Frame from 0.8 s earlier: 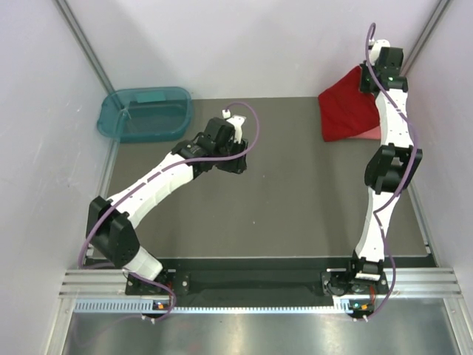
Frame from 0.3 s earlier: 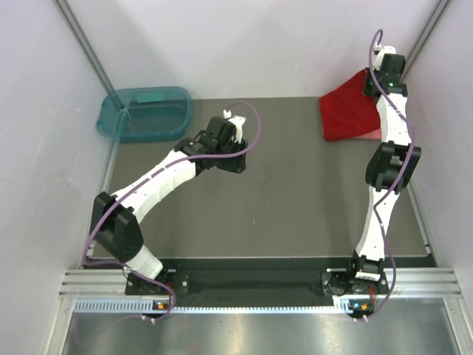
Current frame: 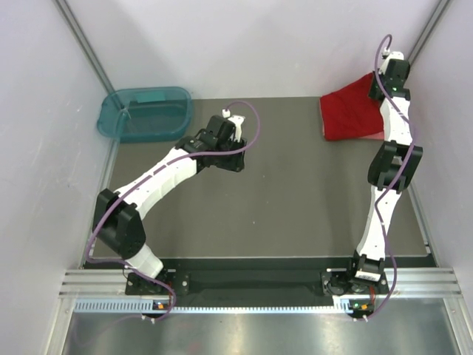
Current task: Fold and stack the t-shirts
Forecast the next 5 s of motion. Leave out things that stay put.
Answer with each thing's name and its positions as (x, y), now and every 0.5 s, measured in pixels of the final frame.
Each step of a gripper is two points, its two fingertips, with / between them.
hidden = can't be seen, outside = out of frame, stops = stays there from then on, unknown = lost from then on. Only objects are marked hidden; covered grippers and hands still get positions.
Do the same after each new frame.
robot's left gripper: (233, 164)/(243, 167) (232, 163)/(243, 166) (231, 164)/(242, 166) (229, 165)/(239, 167) (216, 173)/(226, 175) (215, 189)/(225, 191) (229, 174)/(239, 175) (235, 164)/(245, 164) (233, 161)/(244, 162) (231, 158)/(242, 159) (234, 156)/(245, 157)
robot's right gripper: (373, 92)/(373, 92) (374, 97)/(374, 97) (377, 105)/(378, 105) (378, 107)/(392, 111) (389, 92)/(414, 99) (369, 117)/(374, 119) (378, 112)/(379, 112) (385, 112)/(385, 112) (386, 107)/(386, 107) (376, 109)/(376, 109) (383, 112)/(383, 112)

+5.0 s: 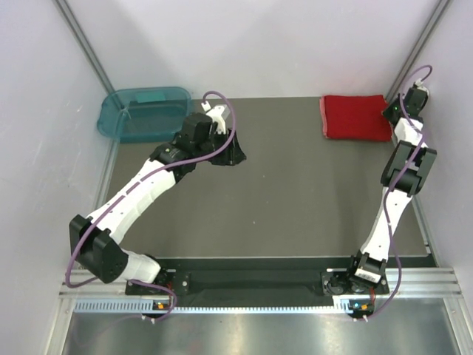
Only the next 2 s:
robot's left gripper: (234, 156)/(245, 157) (230, 155)/(242, 156) (208, 170)/(221, 169) (211, 202)/(222, 199) (217, 216)/(217, 213)
robot's right gripper: (383, 112)/(384, 112) (380, 114)/(380, 114) (355, 103)/(357, 104) (316, 191)/(320, 193) (305, 215)/(318, 227)

